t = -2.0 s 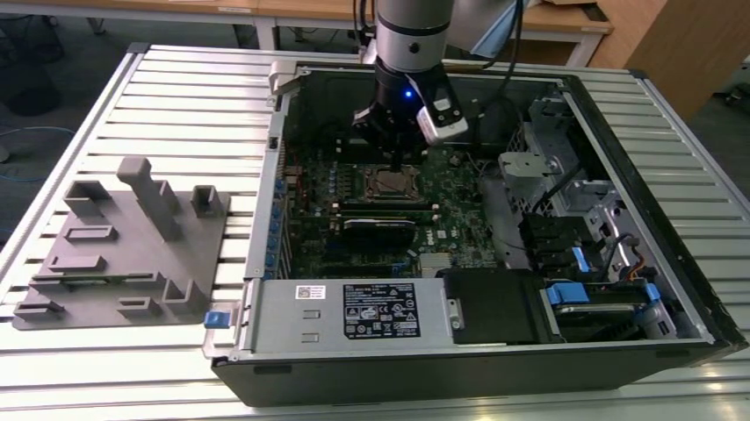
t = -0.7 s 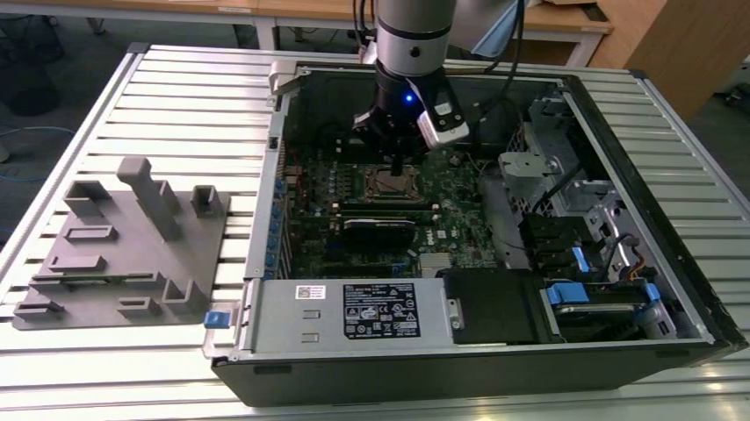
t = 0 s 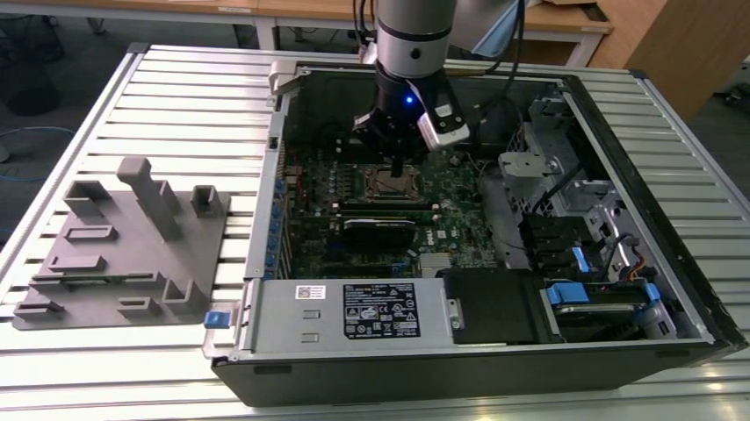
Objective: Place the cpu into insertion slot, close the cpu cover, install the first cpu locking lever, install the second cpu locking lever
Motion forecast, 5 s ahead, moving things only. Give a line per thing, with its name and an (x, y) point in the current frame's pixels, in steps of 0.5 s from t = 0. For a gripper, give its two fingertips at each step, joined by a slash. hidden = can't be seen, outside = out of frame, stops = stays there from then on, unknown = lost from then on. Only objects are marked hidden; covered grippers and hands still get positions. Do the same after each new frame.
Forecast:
gripper: (396, 182)/(396, 182) (396, 183)/(396, 183) (397, 185)/(396, 185) (397, 186)/(397, 186) (393, 190)/(393, 190) (392, 192)/(392, 192) (391, 193)/(391, 193) (390, 194)/(390, 194) stops

